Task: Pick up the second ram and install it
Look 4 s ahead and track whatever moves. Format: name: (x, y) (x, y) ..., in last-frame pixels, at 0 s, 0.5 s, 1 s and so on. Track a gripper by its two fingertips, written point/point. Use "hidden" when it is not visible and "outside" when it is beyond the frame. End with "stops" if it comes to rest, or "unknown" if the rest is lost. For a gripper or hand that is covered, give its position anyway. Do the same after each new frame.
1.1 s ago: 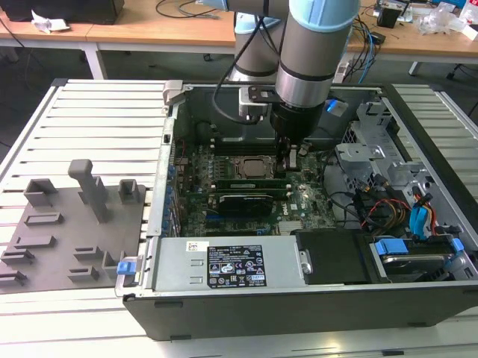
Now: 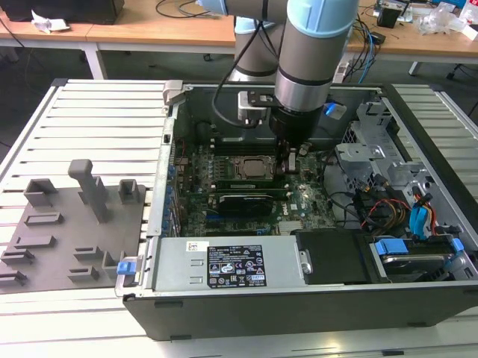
gripper: (273, 193)/(273, 193) (260, 193)/(260, 194) (245, 194)/(245, 195) (231, 196)/(231, 196) (227, 198)/(227, 198) (228, 196)/(228, 196) (238, 194)/(238, 195) (240, 190)/(240, 191) (243, 178)/(243, 179)

